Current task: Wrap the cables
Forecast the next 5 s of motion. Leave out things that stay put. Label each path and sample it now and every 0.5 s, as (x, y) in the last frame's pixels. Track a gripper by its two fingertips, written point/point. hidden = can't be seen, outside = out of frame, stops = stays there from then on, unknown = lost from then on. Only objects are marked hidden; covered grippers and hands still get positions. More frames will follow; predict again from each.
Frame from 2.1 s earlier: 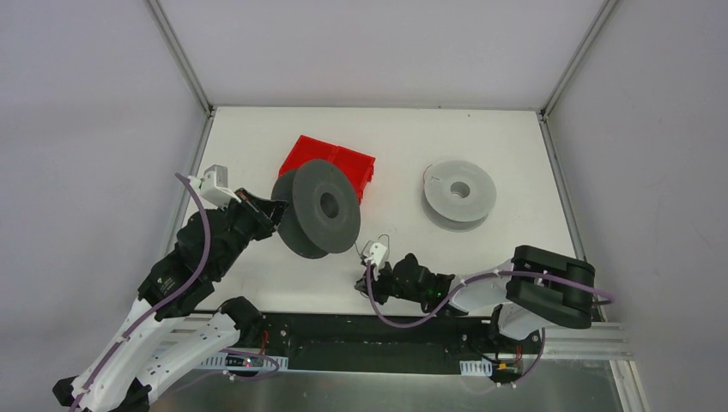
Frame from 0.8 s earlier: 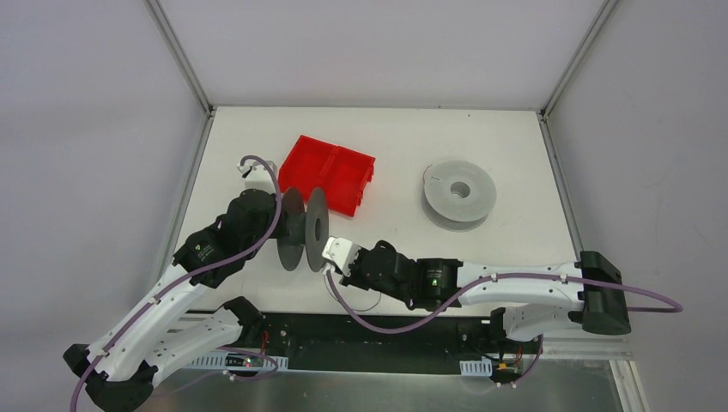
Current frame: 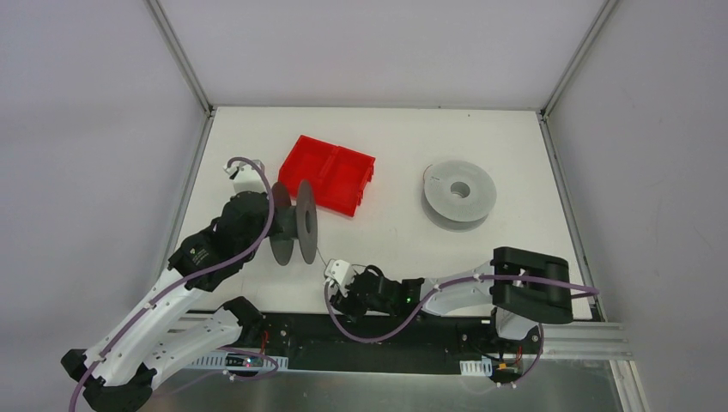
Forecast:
dark grey spool: (293, 222) (286, 220) (290, 231) (306, 249) (317, 247) (326, 238) (332, 222) (341, 206) (345, 199) stops
thin dark cable: (326, 264) (315, 273) (312, 232) (332, 222) (361, 235) (348, 259) (330, 265) (323, 264) (330, 260) (342, 256) (341, 260)
robot's left gripper: (274, 207)/(274, 207) (266, 204)/(267, 204) (276, 211)/(277, 211) (300, 229)/(301, 229) (304, 223)/(304, 223) (305, 215)/(306, 215) (304, 204)/(304, 204) (310, 187)/(310, 187) stops
robot's right gripper: (334, 305)/(341, 290) (325, 293)/(325, 293) (322, 232)/(322, 232) (343, 208)/(343, 208) (365, 236)/(365, 235) (366, 249)/(366, 249) (359, 246)/(359, 246) (359, 244)/(359, 244) (366, 218)/(366, 218) (365, 212)/(364, 212) (354, 222)/(354, 222)

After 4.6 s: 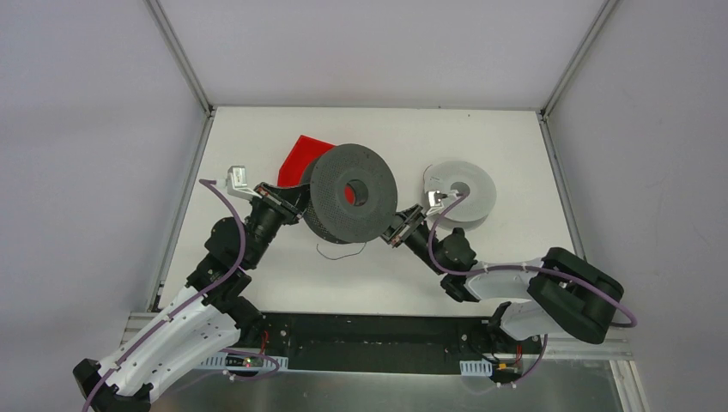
thin dark cable: (344, 255) (340, 261) (337, 267) (342, 255) (348, 240) (353, 227) (352, 224) stops
robot's right gripper: (364, 213)/(364, 213) (353, 224)/(353, 224) (350, 227)/(350, 228) (382, 198)/(382, 198) (381, 200)/(380, 202) (383, 214)/(382, 216) (408, 215)/(410, 212) (404, 252)/(411, 240) (390, 271)/(390, 257) (382, 243)/(376, 233) (380, 228)/(372, 220)

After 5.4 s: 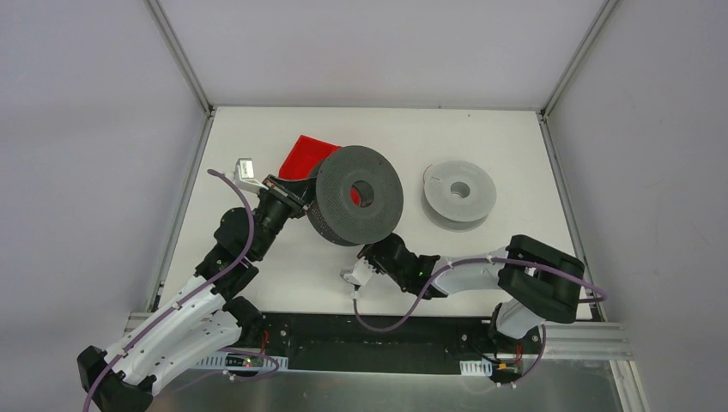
robot's left gripper: (321, 176)/(321, 176) (321, 176)/(321, 176) (324, 177)/(324, 177) (325, 178)/(325, 178) (323, 182)/(323, 182) (321, 183)/(322, 183) (318, 185)/(319, 185) stops
robot's right gripper: (374, 223)/(374, 223) (361, 244)/(361, 244) (342, 244)/(342, 244) (331, 241)/(331, 241) (331, 231)/(331, 231) (333, 232)/(333, 232) (327, 227)/(327, 227) (329, 223)/(329, 223) (327, 214)/(327, 214) (321, 203)/(321, 203) (322, 195)/(322, 195)

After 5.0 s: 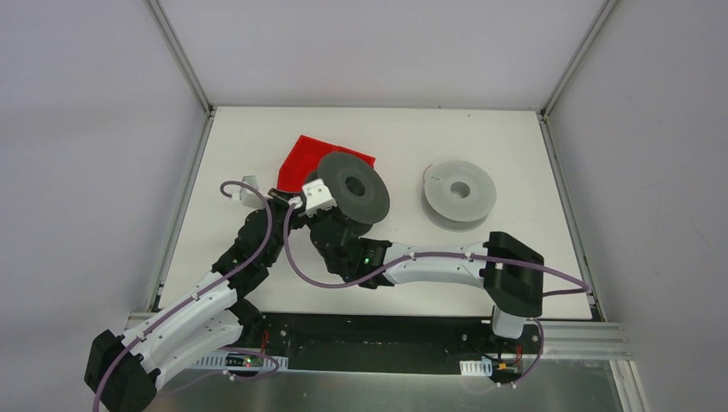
dark grey spool: (348, 195) (347, 198) (347, 193) (350, 192) (355, 195) (358, 195) (362, 195) (364, 196) (367, 196) (368, 194) (362, 188)
thin dark cable: (345, 208) (345, 210) (345, 207) (349, 209) (354, 214) (359, 216) (364, 218) (366, 221) (371, 224) (378, 229) (382, 237)
robot's left gripper: (318, 191)/(318, 190) (318, 194)/(318, 194) (315, 193)/(315, 193) (317, 194)/(317, 194) (317, 181)/(317, 180) (319, 179)/(320, 179) (325, 182)/(325, 182) (327, 183)/(327, 183) (332, 184)/(332, 184) (333, 180)/(334, 180) (326, 175)/(326, 174)
robot's right gripper: (322, 195)/(322, 195) (322, 197)/(326, 195) (316, 205)/(322, 202) (335, 225)/(345, 210) (388, 271)/(392, 256) (384, 240)/(388, 228) (373, 227)/(374, 216) (381, 225)/(380, 213) (386, 210)/(386, 210) (389, 235)/(389, 235) (380, 246)/(380, 246)

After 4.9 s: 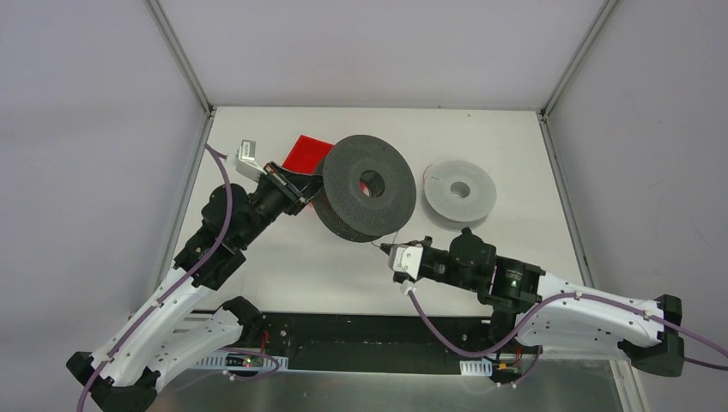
dark grey spool: (363, 189) (361, 186) (360, 185) (357, 191) (356, 203) (353, 219) (350, 234) (346, 244) (342, 244) (341, 243) (347, 251)
thin dark cable: (382, 238) (375, 231) (364, 222) (356, 216) (352, 215) (352, 220) (352, 225) (350, 230) (346, 232) (346, 234) (351, 241)
robot's left gripper: (328, 176)/(328, 176) (326, 173)/(326, 173) (327, 174)/(327, 174) (330, 179)/(330, 179) (335, 194)/(335, 194) (334, 209)/(334, 209) (333, 210)/(333, 210) (337, 210)/(337, 210) (341, 208)/(341, 208) (343, 206)/(344, 206) (353, 222)/(353, 223)
robot's right gripper: (381, 245)/(381, 245) (373, 242)/(373, 242) (355, 235)/(355, 235) (350, 224)/(350, 224) (334, 198)/(334, 198) (343, 186)/(343, 186) (353, 189)/(353, 189) (360, 198)/(362, 199) (365, 205)/(369, 206) (380, 211)/(389, 213) (395, 222)/(406, 216)

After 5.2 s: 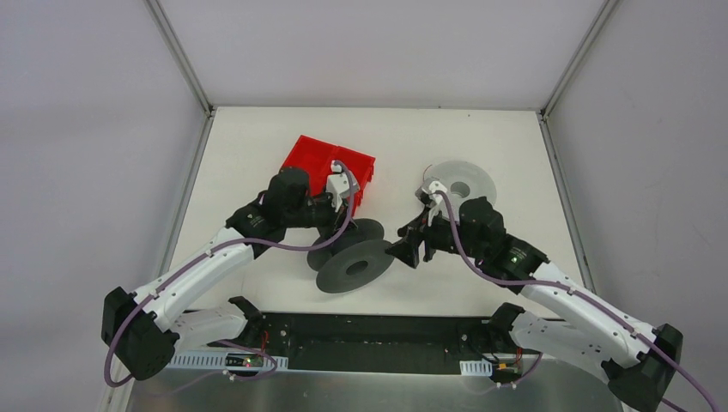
dark grey spool: (350, 255) (350, 253) (350, 250) (350, 248) (350, 246) (350, 243) (350, 240) (349, 237) stops
thin dark cable: (353, 245) (353, 242) (354, 239) (355, 237) (356, 234) (356, 231) (356, 229) (354, 237) (352, 248) stops
robot's left gripper: (358, 225)/(358, 225) (362, 231)/(362, 231) (363, 234)/(363, 234) (362, 235)/(363, 238) (357, 237)/(359, 241) (344, 219)/(348, 225) (306, 197)/(316, 200) (299, 223)/(309, 224) (302, 252)/(305, 250) (311, 267)/(313, 265) (323, 266)/(325, 264)
robot's right gripper: (386, 247)/(397, 232) (376, 263)/(384, 245) (376, 258)/(376, 257) (381, 261)/(381, 261) (384, 261)/(384, 261) (381, 252)/(381, 252) (375, 236)/(375, 236) stops

